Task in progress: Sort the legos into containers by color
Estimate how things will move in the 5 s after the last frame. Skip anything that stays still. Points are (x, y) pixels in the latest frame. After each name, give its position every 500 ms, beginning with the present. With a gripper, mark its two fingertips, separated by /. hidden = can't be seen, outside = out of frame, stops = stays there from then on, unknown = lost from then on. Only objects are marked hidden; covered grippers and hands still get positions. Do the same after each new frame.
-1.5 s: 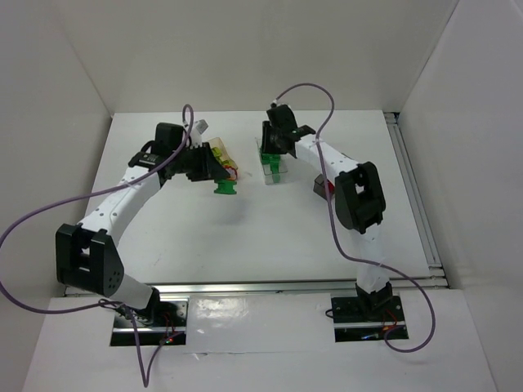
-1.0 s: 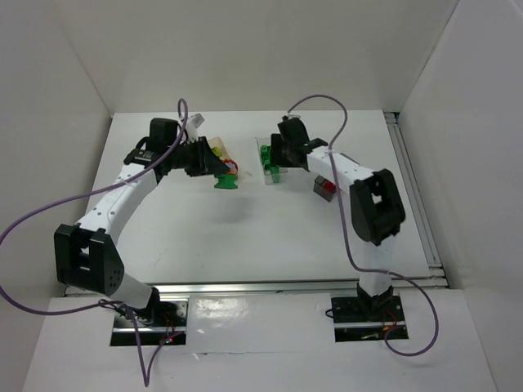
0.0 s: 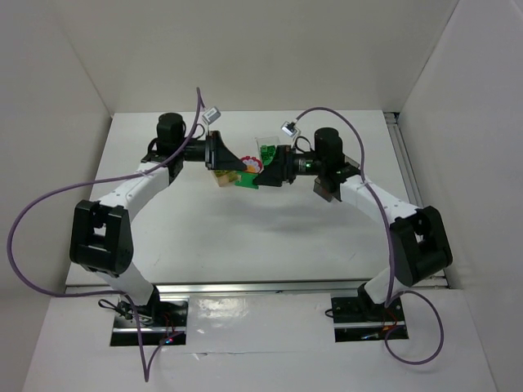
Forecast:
red flower lego: (250, 165) (248, 163) (246, 162) (259, 152) (295, 153) (334, 172) (332, 178) stops
green lego brick: (247, 184) (244, 184) (241, 185) (264, 189) (308, 180) hidden hidden (323, 167) (279, 169) (270, 174) (270, 171)
small green lego brick: (247, 179) (244, 179) (241, 179) (266, 184) (311, 174) hidden hidden (324, 162) (278, 163) (269, 169) (268, 166)
green lego brick: (248, 174) (244, 174) (241, 174) (267, 180) (328, 167) (365, 161) (362, 161) (328, 157) (281, 158) (271, 164) (265, 166)
robot's left gripper: (245, 168)/(245, 167) (247, 166)/(247, 166) (243, 164)/(243, 163) (245, 153)/(246, 151) (292, 157)/(294, 156) (325, 168)/(328, 167) (318, 171)/(330, 166) (258, 159)/(267, 154) (262, 186)/(266, 182) (267, 177)/(268, 179) (268, 177)/(268, 178)
robot's right gripper: (253, 181)/(260, 178) (248, 177)/(250, 176) (243, 179)/(246, 178) (255, 197)/(261, 195) (337, 172)/(348, 176) (365, 170)/(376, 176) (368, 169)/(379, 176) (318, 163)/(328, 166) (279, 165)/(284, 166) (270, 173)/(274, 173) (268, 173)/(272, 173)

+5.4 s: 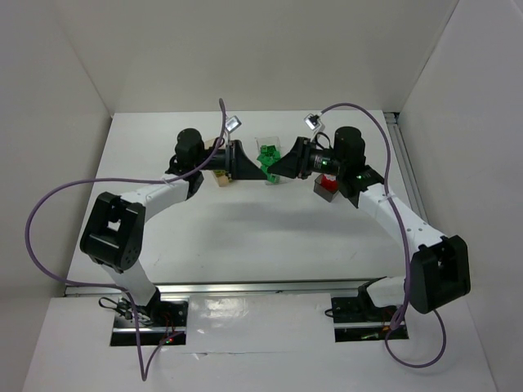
green lego brick: (270, 168) (275, 144) (267, 144) (267, 151) (268, 153) (268, 153) (268, 153) hidden hidden hidden (268, 153)
small green lego brick: (266, 165) (246, 166) (232, 167) (227, 165) (229, 165) (239, 169) (240, 172) (240, 174) (240, 175) (241, 177) (242, 179)
green lego brick: (264, 165) (244, 170) (230, 171) (225, 169) (228, 169) (236, 173) (238, 177) (237, 179) (237, 180) (239, 182) (239, 184)
robot's left gripper: (266, 176)/(266, 176) (243, 174)/(245, 172) (225, 176)/(230, 173) (219, 171)/(224, 169) (224, 169)/(228, 167) (235, 176)/(236, 174) (237, 179)/(239, 178) (237, 179)/(239, 179) (236, 181)/(238, 180) (241, 183)/(243, 182) (240, 185)/(242, 184)
robot's right gripper: (268, 169)/(272, 169) (275, 150)/(282, 152) (266, 153)/(275, 155) (262, 147)/(282, 151) (260, 168)/(275, 166) (249, 175)/(257, 171) (240, 175)/(248, 172) (237, 172)/(240, 171) (237, 174)/(239, 173) (246, 174)/(248, 174) (262, 163)/(262, 163)

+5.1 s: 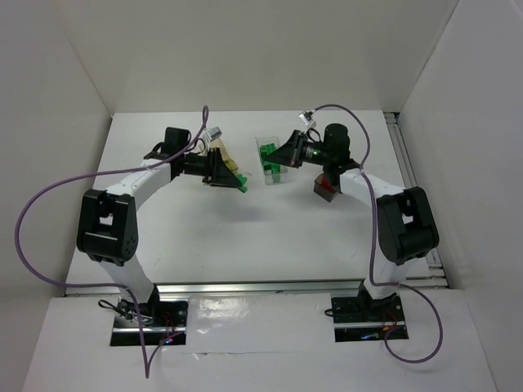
small green lego brick: (243, 180) (243, 181) (243, 179) (247, 174) (261, 157) (269, 158) stops
green lego brick: (239, 185) (240, 187) (241, 186) (241, 186) (240, 184) (235, 168) (248, 164) (262, 160) (273, 158) stops
robot's left gripper: (238, 186)/(241, 185) (239, 188)/(241, 187) (240, 187)/(242, 186) (240, 187)/(242, 186) (238, 187)/(241, 186) (231, 166)/(238, 165) (237, 158)/(245, 157) (266, 155)/(273, 154) (263, 159)/(279, 158) (260, 154)/(275, 154) (279, 152)/(289, 152)
robot's right gripper: (265, 158)/(265, 158) (249, 179)/(255, 179) (243, 183)/(245, 183) (246, 181)/(248, 182) (261, 155)/(266, 157) (269, 159)/(278, 160) (266, 162)/(281, 163) (321, 148)/(334, 152) (327, 159)/(340, 163) (325, 161)/(339, 165) (323, 162)/(336, 166)

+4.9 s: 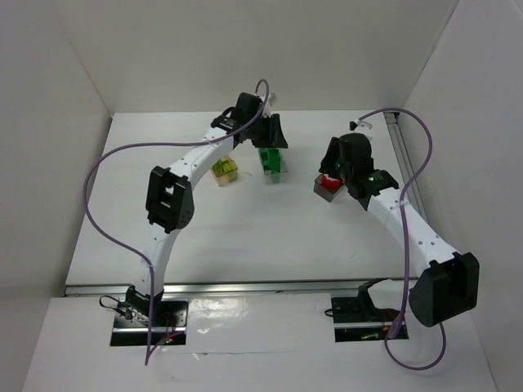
green lego brick: (274, 158) (272, 160) (273, 158) (271, 160) (269, 159) (264, 161) (250, 158) (244, 156) stops
amber container with lime legos: (219, 162) (219, 162) (219, 162) (219, 162) (219, 162) (219, 162) (219, 162) (219, 162) (218, 162) (212, 165) (209, 167)
robot's left gripper: (276, 147)/(286, 146) (275, 157)/(284, 156) (269, 160)/(271, 159) (271, 156)/(276, 156) (274, 149)/(278, 149) (267, 157)/(284, 157) (271, 165)/(277, 165) (252, 155)/(266, 155) (242, 162)/(253, 161) (229, 160)/(249, 156) (230, 158)/(251, 160)
robot's right gripper: (323, 162)/(336, 166) (321, 163)/(335, 167) (320, 163)/(334, 167) (319, 164)/(332, 168) (317, 163)/(334, 169) (318, 164)/(335, 169) (316, 164)/(334, 169) (315, 164)/(332, 169) (313, 167)/(330, 171) stops

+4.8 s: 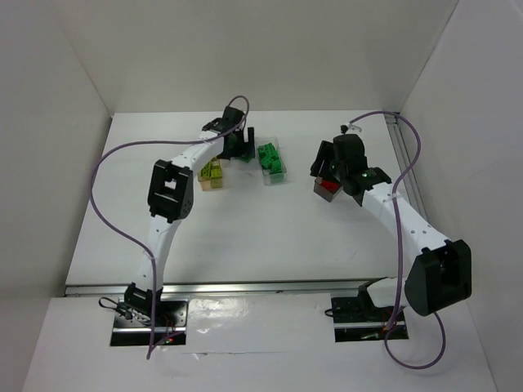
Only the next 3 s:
green lego brick: (244, 157) hidden hidden hidden (273, 158) stops
robot's left gripper: (230, 158)/(252, 156) (236, 156)/(253, 160) (230, 158)/(245, 162) (241, 149)/(257, 151) (258, 148)/(278, 151) (257, 148)/(280, 150) (218, 133)/(246, 133)
robot's right gripper: (312, 168)/(329, 173) (310, 169)/(327, 174) (308, 170)/(325, 175) (307, 170)/(325, 175) (309, 170)/(326, 175) (307, 170)/(332, 176) (332, 170)/(359, 181)

